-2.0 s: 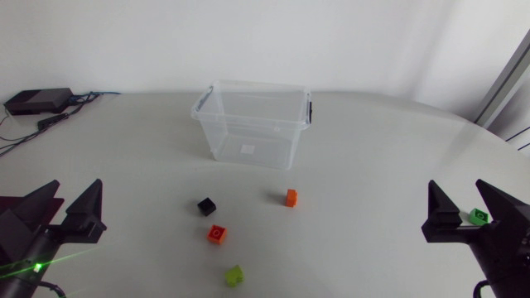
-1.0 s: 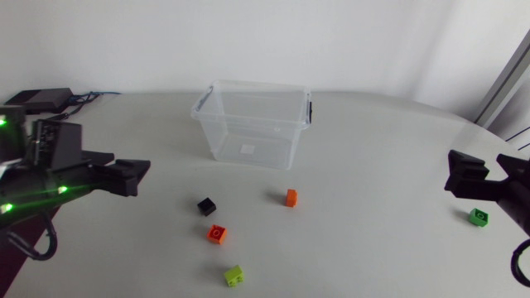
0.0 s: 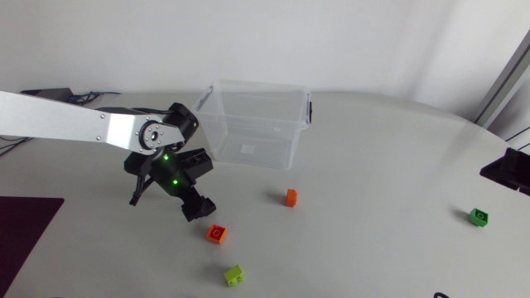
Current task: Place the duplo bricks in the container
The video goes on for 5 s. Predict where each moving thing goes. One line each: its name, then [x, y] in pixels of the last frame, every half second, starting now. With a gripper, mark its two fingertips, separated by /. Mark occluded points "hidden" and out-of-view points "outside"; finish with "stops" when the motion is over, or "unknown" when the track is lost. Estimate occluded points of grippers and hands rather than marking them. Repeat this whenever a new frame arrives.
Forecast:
black duplo brick: [206, 206] [206, 206] [208, 199] [215, 155] [215, 92] [222, 76] [233, 102] [245, 129] [252, 145] stops
green duplo brick: [478, 218] [478, 218] [478, 218] [478, 218] [478, 218] [473, 211] [446, 177] [420, 142] [404, 122] hidden hidden
robot's left gripper: [190, 196]/[204, 220] [201, 202]/[211, 217] [205, 206]/[210, 215] [214, 162]/[220, 169] [212, 98]/[220, 104] [218, 84]/[227, 88] [230, 87]/[238, 91] [230, 76]/[250, 85] [198, 112]/[216, 139] [210, 184]/[206, 223] [221, 218]/[208, 254]
robot's right gripper: [472, 173]/[514, 192] [474, 188]/[516, 204] [478, 201]/[516, 220] [480, 222]/[518, 240] [460, 215]/[489, 230] [454, 212]/[479, 224] [457, 211]/[469, 217] [426, 165]/[440, 167] [376, 104]/[389, 104] [339, 90]/[352, 89] [310, 77]/[322, 75]

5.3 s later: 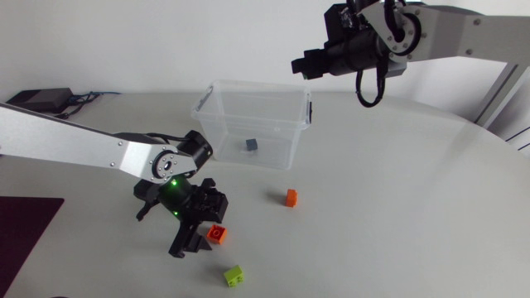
orange duplo brick: [216, 234] [217, 210] [224, 142] [230, 89] [233, 116] [235, 138] stops
orange duplo brick: [291, 198] [291, 198] [291, 198] [291, 198] [291, 198] [291, 198] [291, 198] [294, 193] [298, 162] [301, 124] [289, 94]
robot's left gripper: [220, 226]/[209, 254] [214, 226]/[209, 238] [222, 136]/[223, 148] [231, 93]/[237, 101] [224, 85]/[237, 96] [202, 103]/[216, 132] [195, 198]/[185, 240] [202, 256]/outside [204, 295]/outside outside outside
robot's right gripper: [300, 74]/[311, 72] [277, 88]/[294, 84] [279, 90]/[309, 80] [297, 161]/[318, 138] [300, 196]/[311, 169] [291, 214]/[299, 187] [288, 211]/[291, 195] [290, 206]/[292, 197] [296, 186]/[300, 176] [297, 136]/[303, 125] [282, 97]/[290, 88]

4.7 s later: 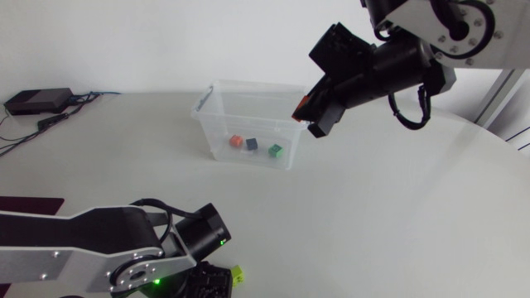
black duplo brick: [252, 144] [252, 144] [252, 144] [252, 144] [252, 144] [252, 144] hidden hidden [264, 140] [264, 140] hidden
orange duplo brick: [302, 108] [283, 91] [276, 105] [283, 141] [287, 147] hidden [287, 146] [288, 146] [288, 146] [288, 146] hidden
lime duplo brick: hidden hidden [191, 221] [199, 145] [212, 103] [223, 88] hidden hidden [252, 155] [252, 155] hidden
lime duplo brick: [234, 276] [234, 276] [234, 276] [234, 276] [234, 276] [234, 276] [234, 276] [234, 277] [234, 277] hidden [238, 229]
robot's left gripper: outside outside [194, 223]/[196, 239] [201, 144]/[207, 155] [213, 96]/[221, 103] [227, 87]/[236, 93] [228, 81]/[245, 90] [176, 57]/[209, 71] [131, 67]/[169, 81] [98, 88]/[142, 102] [67, 118]/[117, 130]
robot's right gripper: [294, 121]/[301, 110] [278, 95]/[286, 87] [272, 98]/[280, 92] [269, 103]/[290, 87] [267, 147]/[288, 121] [255, 227]/[266, 189] [255, 296]/[251, 249] outside/[233, 258] [242, 296]/[235, 271] [238, 287]/[235, 276] [244, 239]/[243, 228]

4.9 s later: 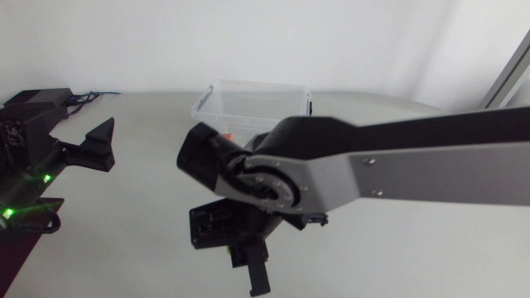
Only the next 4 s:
lime duplo brick: [235, 247] [250, 161] [263, 88] [266, 86] [274, 127] [274, 134] [274, 141] stops
robot's left gripper: [71, 111]/[120, 124] [64, 142]/[115, 155] [52, 167]/[104, 174] [30, 171]/[82, 169] [32, 177]/[79, 170] [38, 176]/[84, 170] [55, 182]/[99, 178] [57, 183]/[101, 179] [63, 184]/[108, 183]
robot's right gripper: [240, 257]/[238, 245] [250, 173]/[253, 163] [261, 99]/[267, 91] [263, 95]/[269, 89] [261, 102]/[280, 87] [319, 39]/[362, 19] [395, 49]/[453, 30] [453, 96]/[523, 84] [436, 149]/[495, 143]

